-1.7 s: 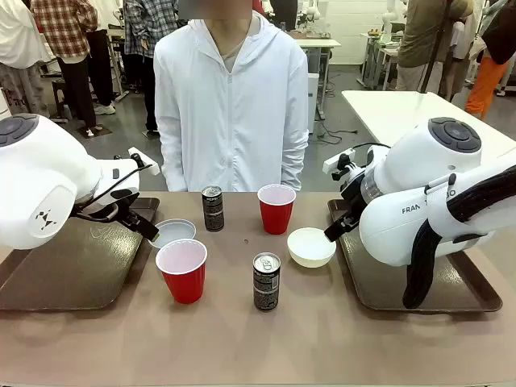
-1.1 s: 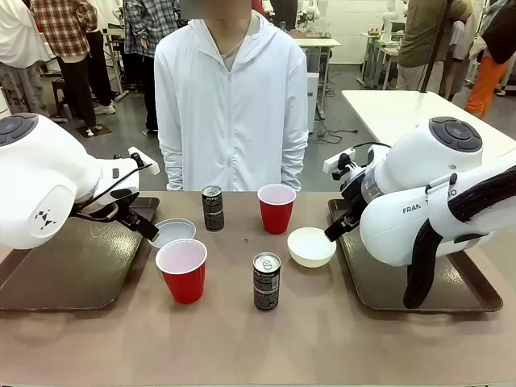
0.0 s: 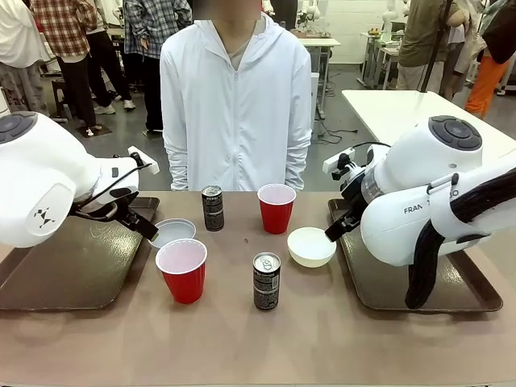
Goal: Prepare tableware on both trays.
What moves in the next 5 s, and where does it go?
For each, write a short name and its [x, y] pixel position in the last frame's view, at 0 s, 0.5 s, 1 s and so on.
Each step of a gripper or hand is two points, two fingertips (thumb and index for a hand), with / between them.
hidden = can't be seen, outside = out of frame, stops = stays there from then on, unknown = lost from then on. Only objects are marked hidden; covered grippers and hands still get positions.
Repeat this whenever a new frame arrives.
hand on the left: outside outside outside outside outside outside outside outside [189, 179]/[184, 184] [178, 180]/[171, 193] [201, 226]/[156, 258]
robot's left gripper: [154, 237]/[128, 220] [116, 220]/[90, 202] [78, 224]/[52, 208] [53, 200]/[34, 209] outside outside outside stops
robot's right gripper: [356, 219]/[329, 237] [374, 192]/[342, 214] [413, 206]/[375, 223] [502, 224]/[475, 213] outside outside outside stops

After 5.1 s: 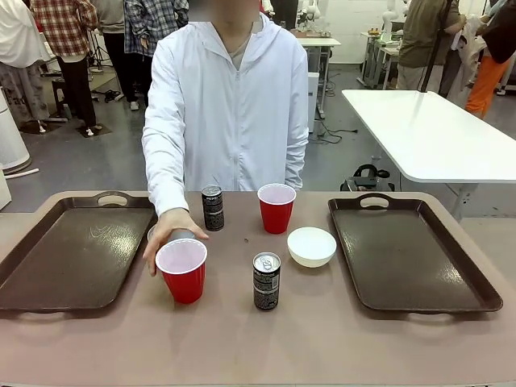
red plastic cup: [182, 270] [189, 257] [205, 151] [177, 117] [91, 187] [74, 213] stops
hand on the left: [207, 238]/[153, 273] [203, 232]/[160, 258] [193, 138]/[197, 157] [162, 105]/[168, 119] [106, 164]/[57, 173] [99, 197]/[46, 193] outside outside outside outside outside
robot's right gripper: outside outside outside outside/[514, 202] [453, 191]/[409, 198] [446, 188]/[403, 194] [395, 203]/[354, 208] [372, 224]/[335, 228] [360, 233]/[324, 236] [337, 243]/[313, 245] [331, 246]/[320, 247]

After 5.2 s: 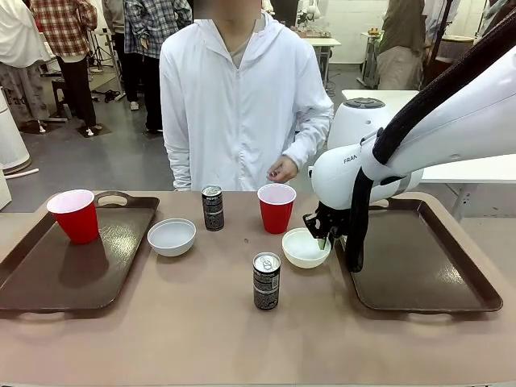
red plastic cup: [277, 208] [277, 208] [277, 208] [279, 205] [294, 192] [392, 193] [397, 212] stops
white bowl: [306, 248] [303, 241] [331, 205] [379, 208] [410, 201] [418, 231] [449, 259] [425, 259] [401, 260] [404, 266] [414, 268]
hand on the right: [269, 172]/[272, 179] [283, 182]/[306, 196] [274, 198]/[293, 216] [271, 195]/[292, 204] [285, 181]/[310, 189] [368, 185]/[405, 189] [373, 212]/[418, 210] outside outside outside outside
robot's right gripper: [327, 247]/[323, 247] [326, 236]/[324, 236] [359, 196]/[357, 196] [410, 202]/[408, 202] [433, 194]/[431, 195] [440, 220]/[438, 221] [469, 243]/[467, 244] [451, 236]/[450, 237] [421, 250]/[419, 251] [424, 257]/[420, 258] [439, 241]/[415, 249]

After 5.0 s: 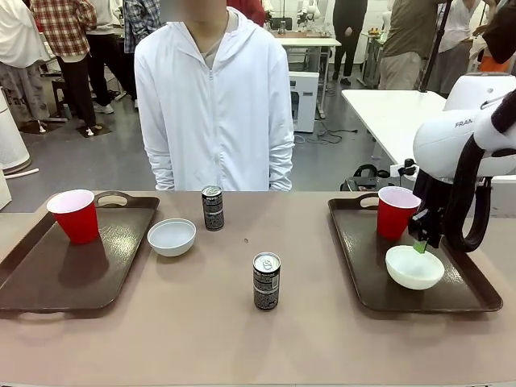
black soda can: [213, 208] [213, 208] [213, 208] [213, 208] [213, 208] [213, 208] [216, 180] [222, 141] [233, 82] [227, 119] [141, 189]
hand on the left: outside outside outside [196, 189]/[187, 195] [215, 180]/[198, 192] [225, 199]/[211, 207] [233, 178]/[221, 189] [241, 140]/[226, 153] [250, 81]/[219, 79] [232, 112]/[239, 120] [155, 177]/[134, 190]
robot's left gripper: outside outside outside outside [4, 171]/outside [18, 216]/outside [75, 210]/[31, 206] [129, 207]/[88, 207] [145, 210]/[108, 209] [150, 214]/[113, 213] [129, 244]/[91, 239]
robot's right gripper: [439, 241]/[415, 249] [465, 206]/[432, 217] [480, 187]/[443, 197] [479, 190]/[442, 199] [488, 195]/[450, 202] outside/[511, 221] outside outside stops

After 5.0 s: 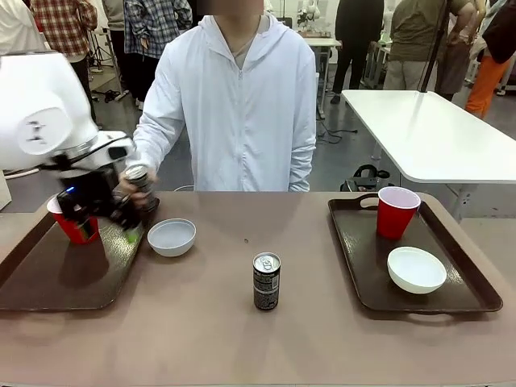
light grey bowl: [172, 237] [172, 237] [172, 237] [172, 237] [172, 237] [172, 237] [173, 237] [175, 238] [175, 238] [170, 237] [135, 231]
black soda can: [141, 189] [122, 211] stops
black soda can: [266, 281] [266, 281] [266, 281] [266, 281] [266, 281] [266, 281] [266, 281] [266, 281] [266, 281] [265, 278] [256, 236]
hand on the left: [155, 177]/[134, 190] [137, 212]/[107, 214] outside outside outside outside outside outside outside outside outside
hand on the right: outside outside outside outside outside outside outside [269, 193]/[278, 200] [264, 223]/[282, 236] [247, 268]/[279, 288] [246, 224]/[258, 244]
robot's left gripper: [129, 244]/[91, 239] [96, 276]/[56, 265] [112, 258]/[72, 249] [157, 216]/[121, 213] [170, 216]/[136, 215] [169, 226]/[140, 224] [166, 232]/[152, 231] [159, 236]/[153, 236] [156, 235]/[155, 235] [154, 235]/[153, 235] [113, 226]/[113, 226]

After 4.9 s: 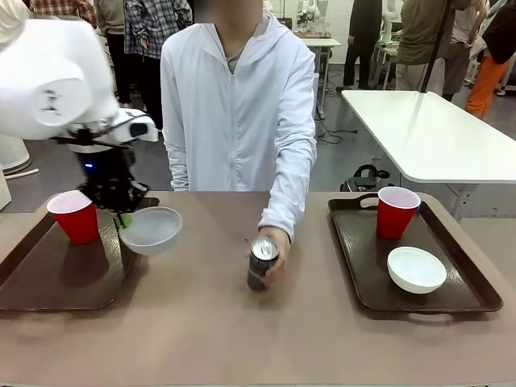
light grey bowl: [150, 231] [73, 233] [64, 229] [58, 230] [75, 253] [80, 262] stops
black soda can: [262, 264] [233, 122] [256, 129] [298, 154] [360, 215] [369, 226] stops
hand on the right: [247, 252]/[268, 274] [244, 111]/[217, 125] [255, 115]/[244, 126] [287, 139]/[295, 146] [350, 214]/[372, 214] [332, 200]/[349, 204] outside outside outside outside outside
robot's left gripper: [128, 225]/[127, 225] [48, 231]/[47, 231] [27, 227]/[26, 227] [32, 231]/[31, 231] [53, 253]/[53, 253] [72, 255]/[33, 255] [59, 247]/[29, 245] [48, 240]/[4, 236] [44, 239]/outside [45, 241]/outside [46, 248]/[12, 249]

